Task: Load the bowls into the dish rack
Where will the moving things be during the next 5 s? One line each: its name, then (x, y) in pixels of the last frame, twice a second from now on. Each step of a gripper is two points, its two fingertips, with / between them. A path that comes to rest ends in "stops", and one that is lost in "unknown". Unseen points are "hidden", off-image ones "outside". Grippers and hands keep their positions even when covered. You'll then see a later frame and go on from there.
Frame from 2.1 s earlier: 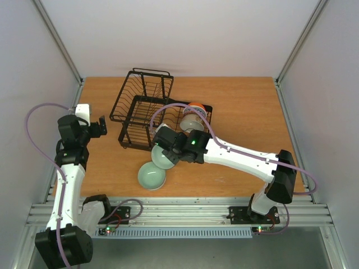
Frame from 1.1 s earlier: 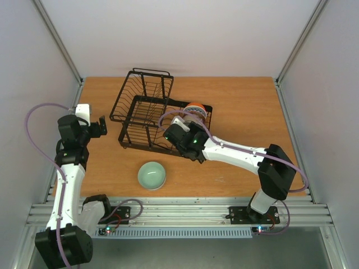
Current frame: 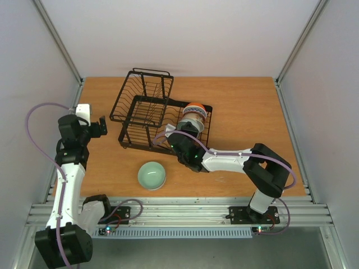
pale green bowl: (188, 127) (190, 130) (191, 131) (190, 131) (191, 133) (191, 134) hidden (190, 136) stops
right gripper: (188, 124)/(190, 122) (190, 127)/(191, 124) (190, 128)/(191, 126) (189, 128)/(190, 125) (190, 130)/(192, 127) (192, 133)/(195, 126) (193, 144)/(199, 138) (175, 167)/(182, 172) (166, 169)/(173, 175) (162, 171)/(169, 176) (161, 171)/(168, 177)

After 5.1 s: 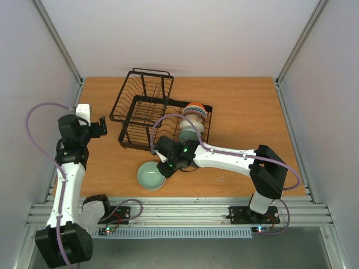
pale green bowl: (151, 175) (151, 175) (151, 176) (152, 177) (153, 176) (155, 175) (164, 163) (172, 152) hidden (185, 138) (186, 140)
right gripper: (161, 171)/(168, 177) (162, 173)/(167, 176) (161, 172)/(165, 175) (160, 172)/(164, 175) (160, 171)/(165, 174) (162, 170)/(166, 173) (172, 163)/(176, 165) (185, 150)/(188, 150) (191, 138)/(193, 135) (187, 137)/(189, 134) (185, 140)/(186, 138)

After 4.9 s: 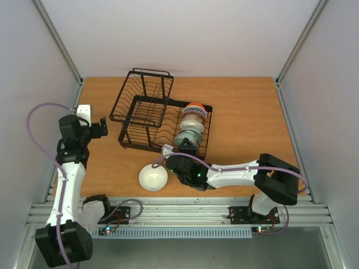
white bowl: (153, 177) (153, 177) (153, 177) (153, 177) (153, 177) (153, 177) (153, 177) (153, 177) (155, 182) (158, 177) (158, 168)
left gripper: (105, 117)/(101, 119) (105, 117)/(101, 119) (105, 117)/(101, 119) (105, 117)/(101, 119) (105, 117)/(101, 119) (105, 117)/(101, 119) (105, 117)/(101, 119) (105, 117)/(101, 119) (105, 117)/(101, 119) (105, 117)/(101, 119) (112, 126)/(108, 122)
right gripper: (185, 140)/(186, 138) (186, 141)/(188, 139) (187, 144)/(190, 141) (189, 148)/(194, 141) (191, 151)/(196, 144) (178, 164)/(185, 163) (165, 176)/(173, 181) (161, 179)/(169, 185) (163, 180)/(167, 184) (166, 177)/(170, 181) (167, 165)/(171, 168)

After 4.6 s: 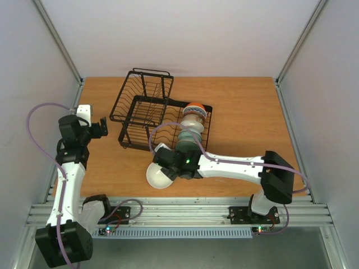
white bowl: (160, 175) (157, 166) (155, 156) (152, 147) (147, 145) (140, 147) (136, 145) (134, 151) (134, 154) (134, 150) (134, 143)
left gripper: (105, 117)/(101, 119) (114, 128)/(109, 123) (122, 139)/(118, 127) (131, 149)/(126, 131) (132, 152)/(126, 136) (131, 151)/(127, 136) (129, 146)/(125, 137) (129, 144)/(128, 142) (130, 146)/(128, 143) (129, 142)/(128, 140) (129, 136)/(128, 134)
right gripper: (168, 175)/(172, 179) (166, 162)/(170, 166) (165, 148)/(168, 153) (163, 135)/(166, 140) (158, 131)/(161, 136) (149, 133)/(153, 136) (145, 128)/(149, 133) (139, 123)/(147, 132) (140, 122)/(148, 132) (156, 129)/(167, 130) (154, 141)/(168, 128)

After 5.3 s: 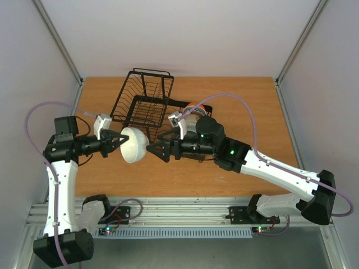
pale green bowl: (190, 136) hidden hidden hidden hidden hidden (190, 136) (189, 135) (187, 132) (184, 124) (183, 123)
pale green bowl: (187, 146) (187, 146) (187, 146) (187, 146) hidden (187, 146) (187, 146) (186, 145) (184, 142) (179, 134) (177, 132)
white bowl: (134, 145) (134, 145) (133, 144) (132, 144) (131, 149) (172, 134) (195, 127) (199, 128) (198, 127) (188, 127) (181, 121)
black wire dish rack: (159, 119) (159, 119) (159, 119) (159, 119) (159, 119) (159, 119) (159, 119) (159, 117) (160, 112) (161, 104) (162, 102)
orange patterned bowl: (195, 110) (195, 110) (195, 110) (195, 110) (195, 110) (195, 110) (195, 110) (195, 110) (195, 108) (197, 104) (197, 104)
brown and cream bowl: (192, 122) (192, 122) (192, 122) (192, 122) (192, 122) (192, 122) (192, 122) (192, 121) (191, 118) (191, 114) (191, 112)
left gripper: (129, 138)/(128, 136) (129, 137)/(128, 136) (128, 137)/(127, 135) (127, 137)/(126, 135) (132, 141)/(123, 132) (132, 140)/(120, 130) (134, 137)/(126, 131) (134, 137)/(129, 131) (129, 131)/(127, 126) (128, 118)/(128, 113) (124, 111)/(124, 106)
right gripper: (146, 147)/(157, 136) (139, 149)/(150, 140) (136, 147)/(146, 139) (133, 146)/(144, 139) (132, 152)/(142, 144) (167, 144)/(178, 139) (189, 139)/(198, 135) (191, 139)/(201, 135) (190, 139)/(200, 135) (183, 140)/(192, 133) (178, 133)/(186, 127)

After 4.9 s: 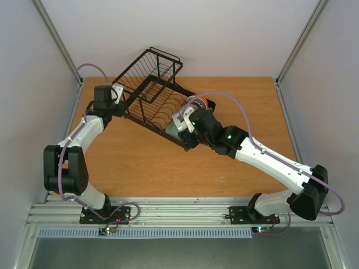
white bowl: (182, 122) (175, 117) (170, 115) (167, 114) (164, 111) (162, 107) (161, 104) (158, 101) (160, 101) (162, 101) (167, 103)
left gripper: (126, 111)/(126, 106) (111, 110)/(108, 109) (111, 122)/(107, 121) stops
right gripper: (178, 133)/(187, 128) (171, 130)/(180, 123) (166, 128)/(175, 121) (162, 127)/(171, 119) (159, 124)/(169, 117) (158, 119)/(168, 111) (157, 112)/(167, 105) (154, 105)/(165, 98) (156, 105)/(167, 98) (157, 105)/(169, 98) (157, 104)/(172, 98)

